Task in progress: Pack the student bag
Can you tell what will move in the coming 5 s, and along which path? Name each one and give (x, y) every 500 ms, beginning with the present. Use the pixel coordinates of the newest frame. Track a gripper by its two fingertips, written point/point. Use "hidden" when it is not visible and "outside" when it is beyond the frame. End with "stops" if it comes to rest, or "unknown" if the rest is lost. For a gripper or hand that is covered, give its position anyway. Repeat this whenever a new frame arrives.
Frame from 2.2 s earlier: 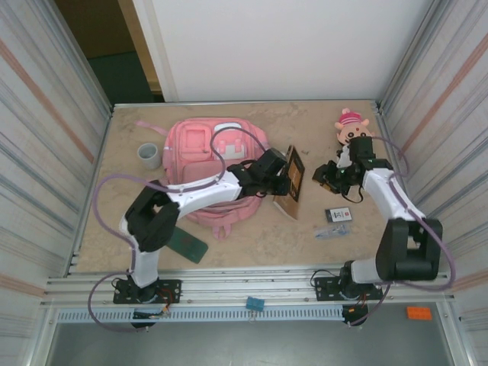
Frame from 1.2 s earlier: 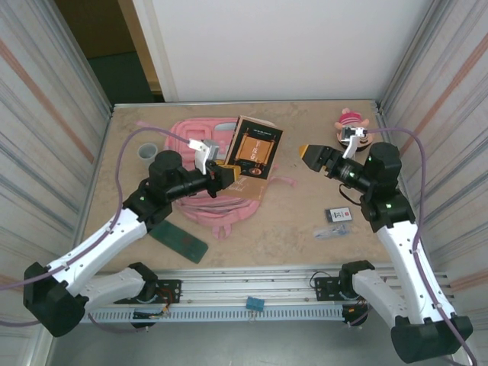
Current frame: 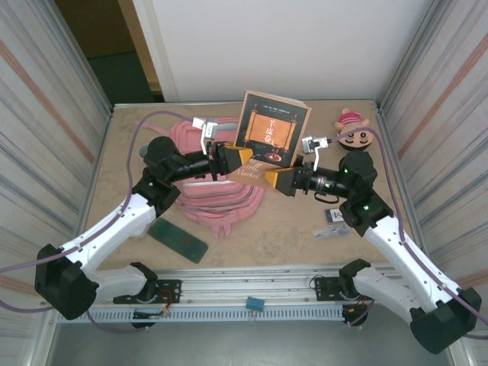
black and tan book: (268, 141) (275, 140) (271, 170) (262, 198) (263, 188) (269, 176) (297, 160) (307, 166) (306, 176) (308, 177) (300, 177)
pink backpack: (217, 172) (217, 172) (217, 172) (217, 172) (217, 172) (217, 172) (217, 172) (217, 172) (217, 172) (222, 170) (226, 169)
robot's left gripper: (251, 152)/(251, 154) (250, 148)/(251, 150) (222, 161)/(233, 185) (239, 186)/(242, 211) (236, 192)/(237, 196) (240, 180)/(240, 183) (227, 166)/(237, 187) (217, 180)/(225, 202) (217, 174)/(225, 197) (220, 177)/(220, 177) (229, 148)/(229, 148)
robot's right gripper: (266, 174)/(272, 163) (273, 158)/(275, 155) (289, 181)/(291, 178) (282, 208)/(282, 204) (288, 196)/(301, 170) (291, 184)/(300, 171) (308, 169)/(310, 169) (323, 180)/(324, 181) (317, 184)/(319, 185) stops

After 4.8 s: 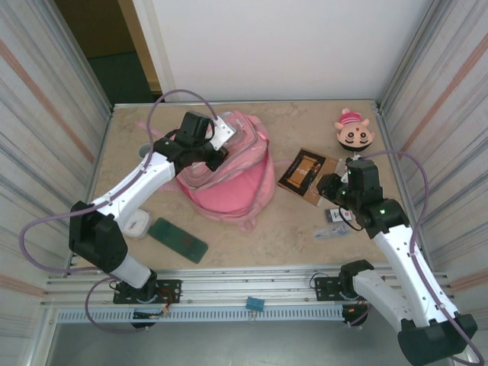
black and tan book: (311, 177) (284, 178) (257, 177) (246, 169) hidden (236, 163) hidden hidden hidden hidden hidden
pink backpack: (226, 169) (225, 169) (227, 169) (228, 168) (230, 167) (229, 170) (228, 173) (228, 178) (229, 173) (231, 165) (232, 158)
robot's left gripper: (227, 151)/(228, 152) (233, 143)/(233, 143) (232, 140)/(233, 140) (234, 135)/(234, 135) (235, 135)/(235, 135) (234, 138)/(234, 138) (249, 173)/(249, 173) (249, 181)/(260, 188) (198, 170)/(213, 172) (193, 184)/(207, 184) (193, 184)/(207, 185)
robot's right gripper: (320, 182)/(322, 184) (299, 184)/(301, 186) (268, 187)/(269, 189) (247, 167)/(248, 168) (235, 163)/(240, 170) (252, 172)/(267, 187) (276, 173)/(295, 181) (268, 187)/(290, 178) (260, 225)/(260, 198) (255, 216)/(254, 216) (263, 168)/(263, 167)

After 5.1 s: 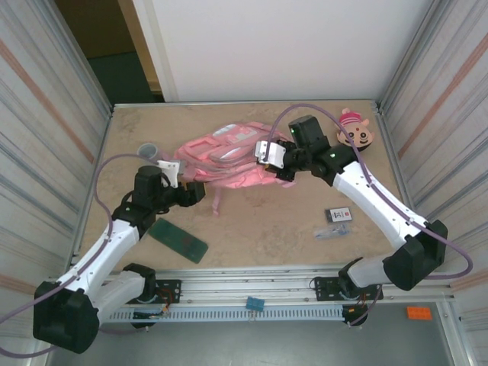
pink backpack: (233, 156) (234, 157) (233, 157) (232, 158) (231, 158) (239, 164) (243, 165) (243, 172) stops
robot's left gripper: (193, 185)/(206, 186) (198, 192)/(208, 194) (208, 191)/(208, 191) (220, 198)/(220, 198) (248, 188)/(250, 192) (212, 173)/(224, 198) (222, 180)/(224, 190) (228, 196)/(228, 198) (232, 199)/(233, 200) (234, 201)/(234, 202) (231, 193)/(237, 209)
robot's right gripper: (265, 163)/(265, 162) (266, 163)/(266, 162) (266, 161)/(266, 161) (265, 165)/(265, 164) (259, 172)/(259, 172) (269, 183)/(269, 182) (272, 183)/(272, 182) (277, 173)/(277, 170) (271, 172)/(284, 167) (254, 175)/(261, 180) (258, 172)/(259, 173)

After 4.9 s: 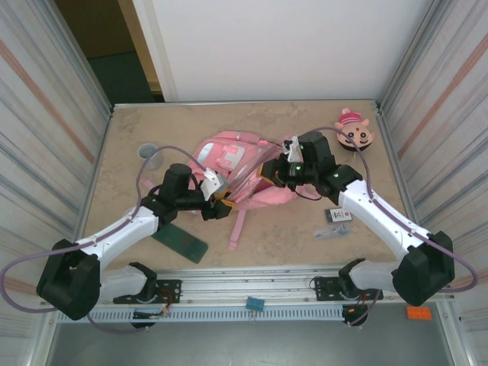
pink backpack: (243, 171) (243, 166) (246, 167) (244, 173) (242, 178) (243, 178) (243, 178) (242, 178) (241, 179) stops
robot's left gripper: (232, 195)/(236, 206) (231, 180)/(241, 207) (230, 172)/(238, 203) (239, 179)/(242, 189) (245, 193)/(245, 195) (248, 188)/(248, 190) (247, 189)/(248, 190) stops
robot's right gripper: (258, 173)/(259, 174) (258, 170)/(259, 171) (258, 174)/(259, 175) (259, 176)/(260, 177) (275, 188)/(288, 186) (254, 209)/(267, 204) (259, 195)/(264, 194) (274, 186)/(275, 186) (281, 185)/(292, 185) (254, 199)/(268, 197) (255, 190)/(259, 189)

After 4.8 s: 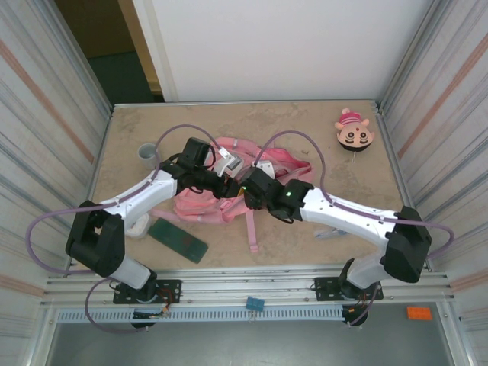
pink backpack: (239, 180) (239, 180) (239, 181) (239, 181) (238, 180) (237, 178) (238, 173) (239, 168) (238, 166) (234, 168) (230, 170)
robot's left gripper: (244, 190)/(245, 191) (244, 189)/(245, 190) (246, 189)/(247, 190) (245, 190)/(246, 191) (226, 181)/(242, 192) (194, 210)/(215, 202) (199, 187)/(219, 175) (202, 195)/(218, 180) (218, 208)/(223, 194) (223, 201)/(223, 201) (200, 202)/(200, 202)
robot's right gripper: (250, 194)/(262, 192) (258, 190)/(261, 190) (269, 185)/(271, 185) (268, 187)/(268, 187) (272, 194)/(272, 194) (264, 203)/(265, 203) (248, 213)/(249, 213) (233, 210)/(234, 210) (230, 210)/(231, 210) (232, 211)/(232, 211) (253, 213)/(253, 213)

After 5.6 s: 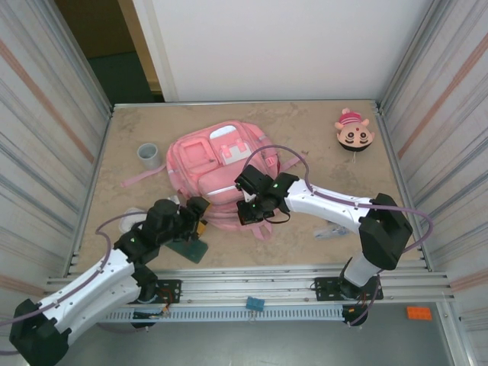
pink backpack: (223, 174) (221, 175) (218, 176) (218, 177) (218, 177) (236, 172) (246, 171) stops
robot's left gripper: (208, 222)/(212, 205) (215, 222)/(218, 213) (199, 211)/(199, 209) (199, 214)/(199, 213) (199, 214)/(199, 213) (198, 203)/(199, 201) (200, 194)/(207, 182) (216, 213)/(221, 206) (215, 206)/(215, 206) (210, 205)/(210, 205) (207, 205)/(207, 205)
robot's right gripper: (242, 220)/(243, 220) (239, 221)/(239, 221) (254, 210)/(254, 210) (248, 218)/(251, 217) (249, 222)/(252, 221) (246, 221)/(246, 221) (229, 222)/(229, 221) (227, 222)/(227, 222) (243, 213)/(243, 213) (246, 214)/(246, 214) (246, 227)/(251, 226)

